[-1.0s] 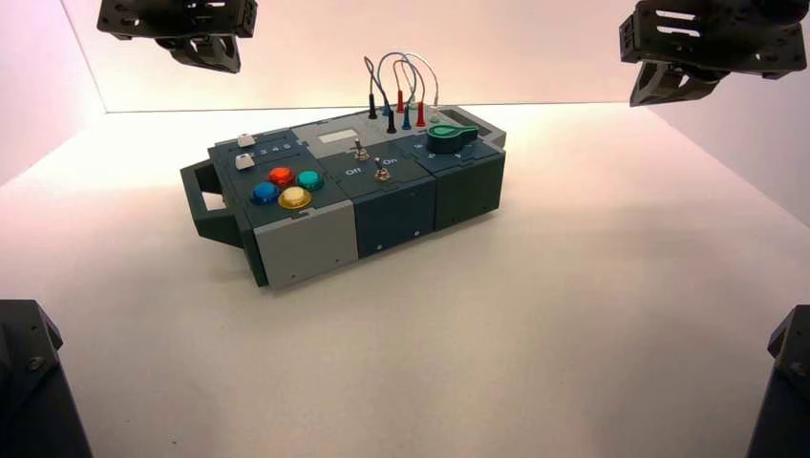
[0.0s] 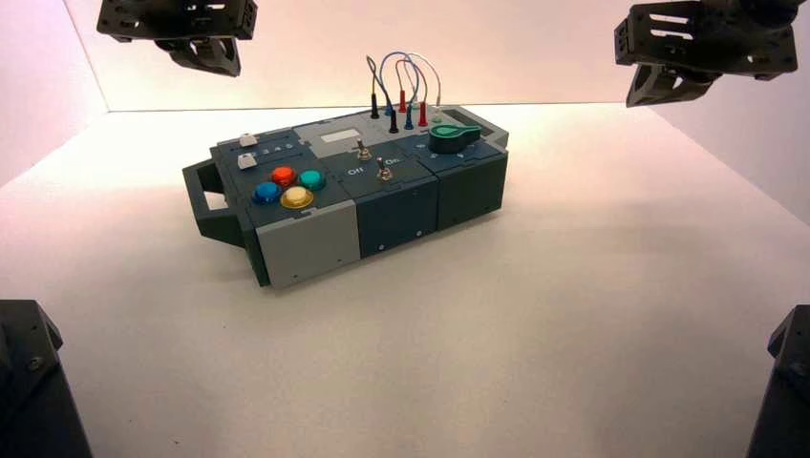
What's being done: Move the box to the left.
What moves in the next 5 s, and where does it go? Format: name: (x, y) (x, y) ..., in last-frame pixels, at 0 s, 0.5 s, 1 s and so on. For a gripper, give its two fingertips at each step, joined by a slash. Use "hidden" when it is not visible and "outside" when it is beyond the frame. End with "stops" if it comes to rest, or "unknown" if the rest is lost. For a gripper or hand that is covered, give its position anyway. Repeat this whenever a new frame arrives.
control box with buttons and wires: (349, 190) (349, 190) (349, 190) (349, 190) (349, 190) (349, 190) (347, 190) (344, 190) (334, 191) (316, 194) (291, 196)
robot's left gripper: (235, 66)/(236, 66) (223, 88)/(223, 88) (204, 131)/(204, 131) (197, 150)/(198, 150) (200, 183)/(200, 183) (208, 186)/(209, 186) (215, 187)/(215, 187) (202, 184)/(202, 184) (186, 181)/(186, 181) (167, 181)/(168, 181) (145, 175)/(146, 175)
robot's right gripper: (641, 98)/(642, 98) (615, 103)/(615, 103) (593, 100)/(594, 100) (573, 104)/(573, 104) (531, 112)/(531, 112) (509, 122)/(510, 122) (496, 119)/(496, 119) (474, 114)/(474, 114) (460, 111)/(460, 111) (442, 112)/(443, 112) (415, 113)/(415, 113)

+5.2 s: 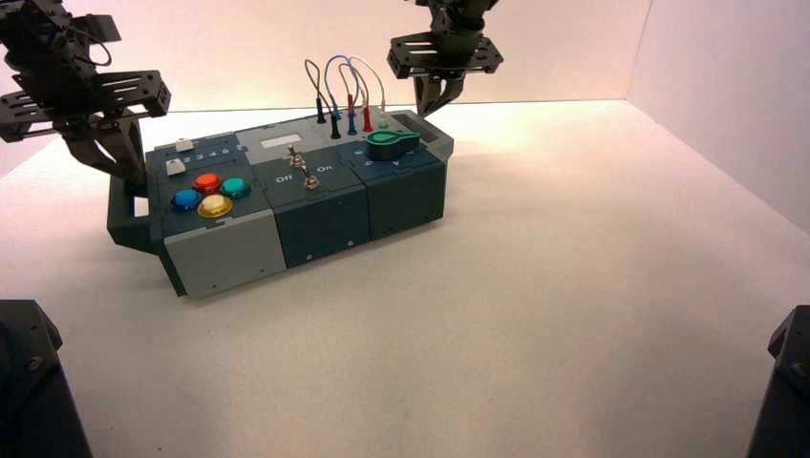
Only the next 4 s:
control box with buttons and wires: (280, 196) (258, 197) (204, 206) (172, 217) (147, 225) stops
robot's left gripper: (140, 175)/(141, 175) (119, 176)/(120, 176) (85, 159)/(85, 159) (96, 151)/(96, 151) (133, 109)/(134, 109) (149, 84)/(149, 84) (172, 62)/(172, 62) (198, 59)/(198, 59) (206, 63)/(207, 63)
robot's right gripper: (410, 113)/(410, 113) (383, 110)/(383, 110) (351, 118)/(351, 118) (314, 135)/(314, 135) (399, 117)/(400, 117) (433, 102)/(433, 102) (498, 88)/(498, 88) (569, 83)/(570, 83) (569, 90)/(569, 90)

